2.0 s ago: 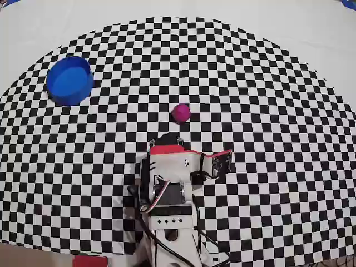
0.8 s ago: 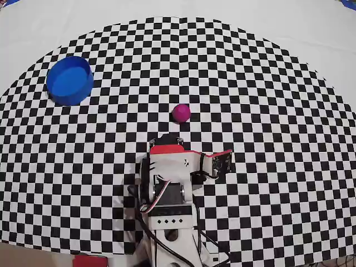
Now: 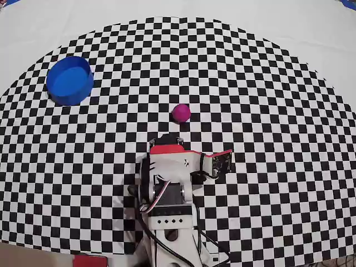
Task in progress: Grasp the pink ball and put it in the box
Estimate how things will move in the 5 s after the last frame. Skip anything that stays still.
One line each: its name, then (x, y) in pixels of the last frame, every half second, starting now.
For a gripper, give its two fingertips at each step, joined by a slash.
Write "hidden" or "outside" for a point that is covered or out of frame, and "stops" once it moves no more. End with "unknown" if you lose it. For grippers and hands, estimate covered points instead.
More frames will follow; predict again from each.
gripper: (171, 124)/(171, 123) (171, 124)/(171, 123) (171, 120)/(171, 119) (169, 95)/(169, 95) (168, 78)/(168, 78) (175, 73)/(175, 73) (176, 67)/(176, 67) (176, 63)/(175, 63) (176, 62)/(158, 65) (176, 63)/(143, 67) (177, 64)/(145, 68)

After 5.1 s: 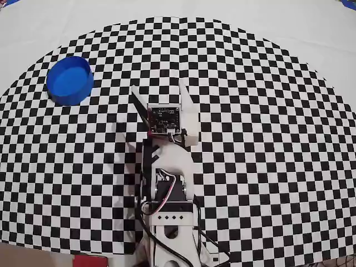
gripper: (179, 65)/(147, 68) (185, 67)/(153, 69) (191, 69)/(159, 70) (191, 71)/(160, 71) (195, 75)/(165, 75) (198, 78)/(168, 78) (199, 84)/(170, 84) (201, 86)/(172, 86) (202, 88)/(174, 88) (204, 89)/(176, 88) (206, 91)/(179, 90)

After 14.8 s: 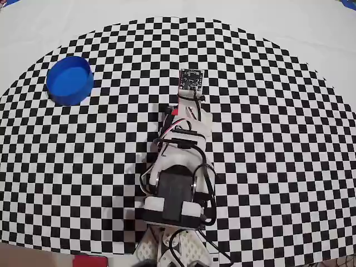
gripper: (204, 92)/(185, 92) (204, 92)/(189, 92) (204, 92)/(193, 92) (204, 92)/(193, 91) (206, 76)/(194, 76) (207, 67)/(195, 67) (207, 60)/(195, 59) (208, 51)/(195, 51) (203, 48)/(190, 48) (189, 46)/(176, 47) (168, 42)/(155, 44)

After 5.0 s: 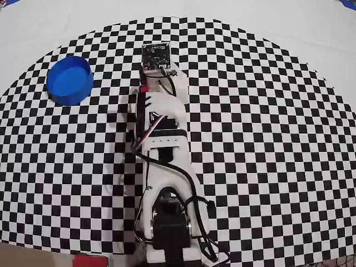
gripper: (168, 42)/(155, 44) (146, 41)/(134, 44) (126, 48)/(115, 53) (108, 45)/(97, 50) (94, 48)/(84, 54) (88, 49)/(78, 55) (84, 49)/(74, 55) (80, 52)/(71, 58) (78, 52)/(68, 58) (76, 53)/(67, 59) (74, 52)/(65, 58)

